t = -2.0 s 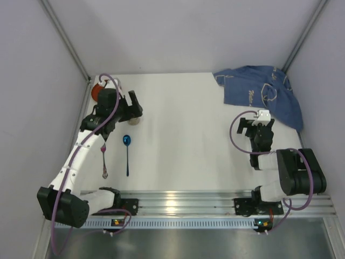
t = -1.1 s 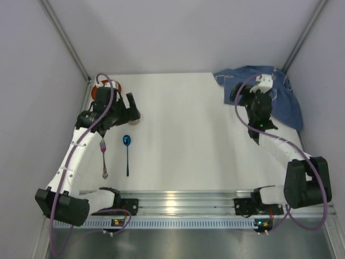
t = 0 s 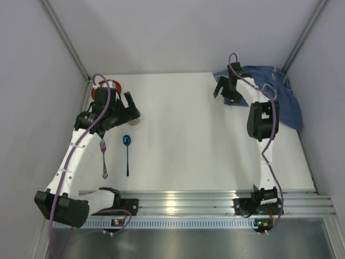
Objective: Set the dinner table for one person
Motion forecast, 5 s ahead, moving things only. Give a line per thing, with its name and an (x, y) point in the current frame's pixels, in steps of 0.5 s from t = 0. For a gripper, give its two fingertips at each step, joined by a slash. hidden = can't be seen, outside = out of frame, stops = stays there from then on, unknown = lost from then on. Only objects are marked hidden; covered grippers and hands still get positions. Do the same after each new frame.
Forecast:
blue cloth placemat: (262, 94) (262, 94) (257, 98) (215, 124) (204, 133) (201, 135) stops
small beige cup: (133, 118) (133, 118) (133, 118) (133, 118) (133, 118) (133, 118) hidden (133, 118) (133, 117) (135, 114) (151, 108)
robot's left gripper: (121, 120)/(139, 113) (123, 122)/(140, 115) (122, 125)/(140, 118) (115, 130)/(133, 123) (107, 144)/(126, 137) (106, 148)/(125, 141) (119, 130)/(137, 123) (120, 118)/(129, 113) (123, 122)/(130, 119) (129, 117)/(129, 117) (136, 107)/(136, 107)
robot's right gripper: (216, 98)/(230, 104) (225, 100)/(225, 100) (218, 110)/(218, 110) (175, 141)/(176, 141) (152, 161)/(152, 161) (150, 167)/(165, 166) (180, 145)/(196, 145) (204, 156)/(220, 157) (209, 155)/(225, 154) (210, 154)/(226, 153) (186, 125)/(200, 126)

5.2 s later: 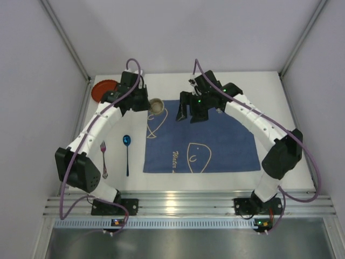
small beige cup: (156, 106) (160, 123) (164, 128) (167, 132) (170, 132) (196, 122) (227, 110) hidden hidden hidden hidden
robot's left gripper: (149, 107)/(149, 107) (153, 123)/(153, 123) (160, 129)/(161, 129) (160, 129)/(160, 129) (160, 109)/(174, 108) (139, 123)/(159, 120) (124, 139)/(142, 133) (121, 150)/(138, 143) (125, 155)/(137, 150) (125, 152)/(131, 150) (126, 149)/(126, 149)
robot's right gripper: (176, 121)/(190, 122) (172, 123)/(184, 125) (169, 125)/(180, 127) (174, 130)/(174, 130) (176, 132)/(176, 132) (221, 105)/(221, 105) (236, 109)/(236, 109) (232, 109)/(242, 112) (216, 117)/(228, 119) (223, 132)/(235, 134) (225, 132)/(237, 134)

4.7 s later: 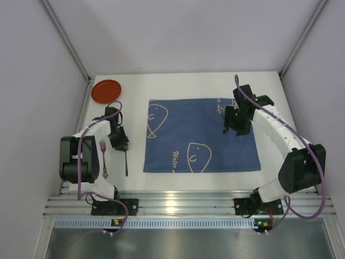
blue metallic spoon: (126, 154) (129, 142) (141, 134) (162, 131) (169, 128) (207, 131) (222, 140) (226, 143) stops
robot's left gripper: (125, 150)/(127, 149) (127, 149)/(127, 149) (140, 122)/(140, 122) (163, 127)/(163, 127) (168, 123)/(168, 123) (146, 127)/(164, 122) (122, 143)/(139, 135) (116, 145)/(134, 138) (112, 137)/(130, 130) (105, 115)/(118, 103) (98, 112)/(103, 98)
robot's right gripper: (224, 132)/(236, 134) (225, 132)/(237, 134) (188, 146)/(201, 147) (167, 145)/(177, 147) (167, 148)/(167, 148) (205, 147)/(205, 147) (222, 159)/(222, 159) (226, 156)/(233, 157) (222, 151)/(229, 152) (219, 146)/(225, 147) (220, 146)/(226, 147)

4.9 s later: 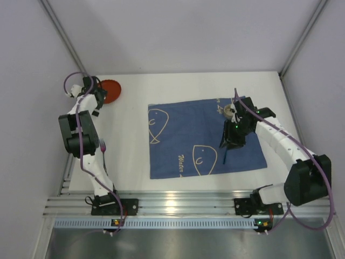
red round plate: (106, 91) (108, 87) (117, 83) (165, 97) (200, 128) (201, 140) (198, 142) (198, 141) (199, 136) (201, 142) (201, 144)
robot's left gripper: (97, 112)/(103, 97) (101, 101)/(102, 91) (111, 96)/(111, 96) (150, 100)/(150, 100) (184, 128)/(184, 128) (183, 138)/(183, 138) (181, 140)/(181, 140) (181, 139)/(181, 139) (183, 131)/(183, 131) (176, 137)/(186, 139) (110, 146)/(121, 140)
robot's right gripper: (220, 147)/(227, 149) (217, 136)/(222, 138) (219, 141)/(225, 142) (220, 138)/(227, 139) (222, 151)/(222, 151) (224, 155)/(224, 155) (228, 155)/(228, 155) (235, 158)/(235, 158) (232, 145)/(235, 147) (231, 147)/(238, 150) (230, 147)/(237, 150)

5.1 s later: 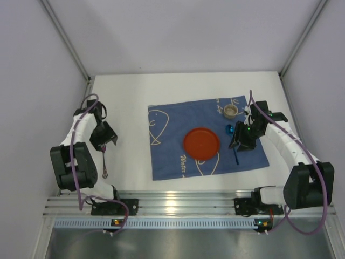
iridescent purple fork: (104, 158) (104, 158) (103, 159) (104, 157) (126, 135) (161, 138) (172, 142) (169, 147) stops
robot's left gripper: (105, 151)/(115, 145) (95, 159)/(105, 152) (100, 158)/(104, 156) (103, 156)/(103, 156) (129, 131)/(129, 131) (173, 135)/(173, 135) (171, 141)/(171, 141) (166, 144)/(172, 143) (136, 120)/(153, 122) (105, 137)/(123, 135) (113, 130)/(129, 128)
robot's right gripper: (230, 148)/(237, 150) (230, 152)/(237, 154) (229, 152)/(237, 155) (230, 153)/(237, 156) (228, 153)/(237, 156) (228, 153)/(240, 158) (228, 157)/(241, 161) (227, 156)/(243, 162) (227, 154)/(245, 159) (231, 149)/(249, 154) (230, 144)/(248, 149)

